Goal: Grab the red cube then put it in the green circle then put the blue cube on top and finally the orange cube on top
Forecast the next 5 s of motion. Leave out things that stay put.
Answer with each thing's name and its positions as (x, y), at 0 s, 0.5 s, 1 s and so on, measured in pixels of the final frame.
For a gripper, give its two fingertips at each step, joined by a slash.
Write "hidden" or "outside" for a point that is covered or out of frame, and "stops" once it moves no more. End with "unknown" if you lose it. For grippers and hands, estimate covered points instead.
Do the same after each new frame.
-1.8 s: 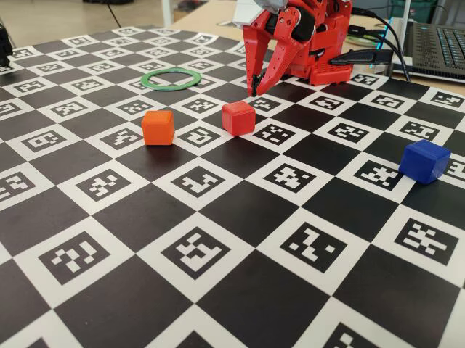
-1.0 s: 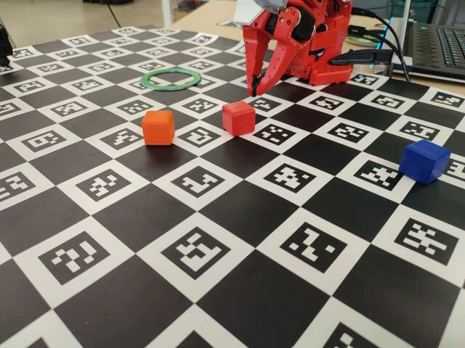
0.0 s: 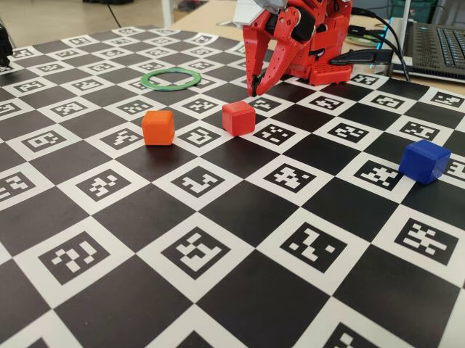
red cube: (238, 118) (238, 118) (238, 118) (238, 118) (238, 118) (238, 118) (238, 118) (238, 118) (234, 111) (211, 77) (188, 42)
red robot gripper: (259, 95)/(251, 96) outside outside outside (193, 71)/(247, 66) (207, 122)/(256, 109) (205, 131)/(256, 118) (202, 134)/(258, 124) (196, 127)/(251, 119) (183, 92)/(226, 86) (170, 58)/(200, 54)

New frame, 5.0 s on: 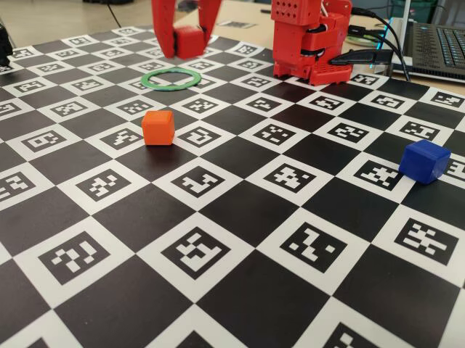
red cube: (188, 42) (187, 31) (184, 27) (174, 51) (173, 64) (175, 69) stops
red robot gripper: (170, 58)/(200, 54) (172, 45)/(197, 41) (171, 40)/(193, 36) (162, 63)/(183, 59) (161, 76)/(182, 72) (162, 81)/(183, 76) (151, 64)/(182, 61) (131, 33)/(178, 34) (119, 15)/(176, 18) outside outside

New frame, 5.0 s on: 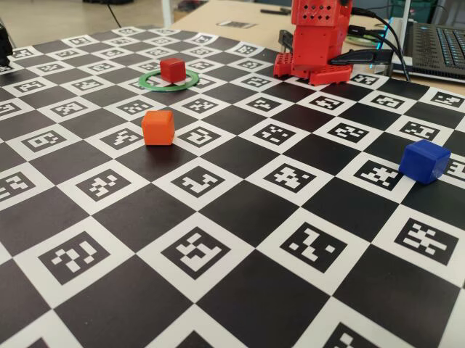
blue cube: (424, 162) (424, 162) (424, 162) (424, 162) (424, 162) (424, 162) (424, 162) (428, 154) (431, 146) (366, 103) (220, 23)
red robot gripper: outside (389, 30)/(423, 38) (397, 92)/(427, 87) (405, 155)/(432, 135) (406, 181)/(437, 159) (403, 184)/(442, 166) (400, 187)/(448, 173) (407, 178)/(446, 163) (414, 169)/(444, 153) (351, 125)/(377, 111) (203, 41)/(231, 32)

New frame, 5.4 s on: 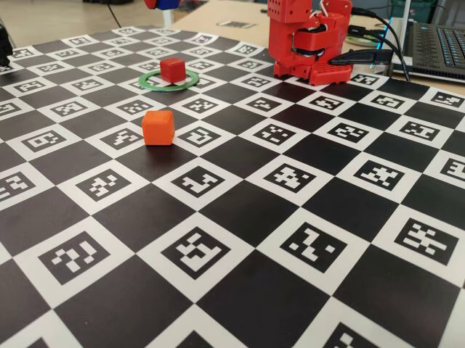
blue cube: (166, 0) (168, 16) (170, 33) (171, 42) (173, 47) (174, 51) (172, 51) stops
red robot gripper: (151, 9)/(175, 6) (154, 27)/(177, 23) (157, 44)/(179, 40) (159, 55)/(181, 50) (160, 60)/(182, 55) (162, 64)/(183, 59) (159, 64)/(182, 59) (146, 65)/(190, 59) (110, 0)/(166, 2) (111, 42)/(177, 39) (116, 100)/(183, 88)

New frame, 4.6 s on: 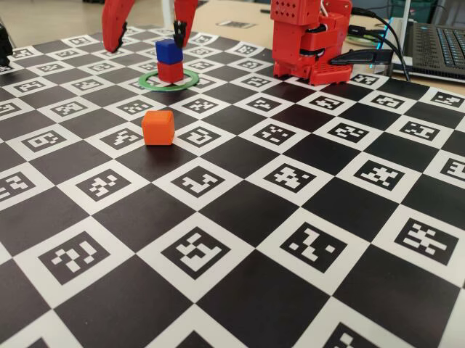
orange cube: (158, 128) (158, 128) (158, 128) (158, 128) (158, 128) (158, 128) (158, 128) (157, 128) (156, 128) (158, 118) (145, 62)
red robot gripper: (112, 52)/(180, 48) (117, 111)/(184, 99) (123, 141)/(189, 123) (118, 147)/(185, 128) (110, 141)/(183, 130) (103, 132)/(181, 131) (95, 124)/(180, 132) (98, 126)/(180, 134) (116, 134)/(181, 137) (134, 131)/(179, 129) (125, 78)/(166, 71)

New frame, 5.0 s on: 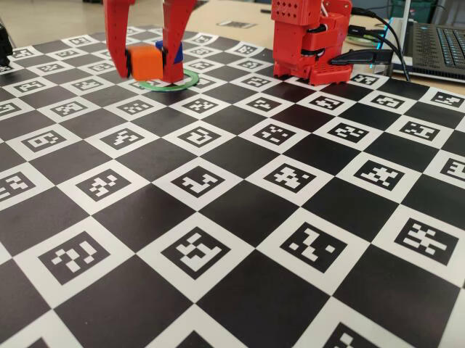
orange cube: (145, 62) (135, 2) (158, 10) (160, 11) (164, 19) (168, 28) stops
red robot gripper: (125, 78)/(166, 71) (117, 14)/(148, 9) (143, 22)/(169, 17) (146, 24)/(171, 18) (150, 32)/(175, 26) (154, 40)/(178, 35) (144, 42)/(181, 37) (113, 5)/(166, 7) outside (180, 57)/(175, 54) (198, 76)/(196, 74)

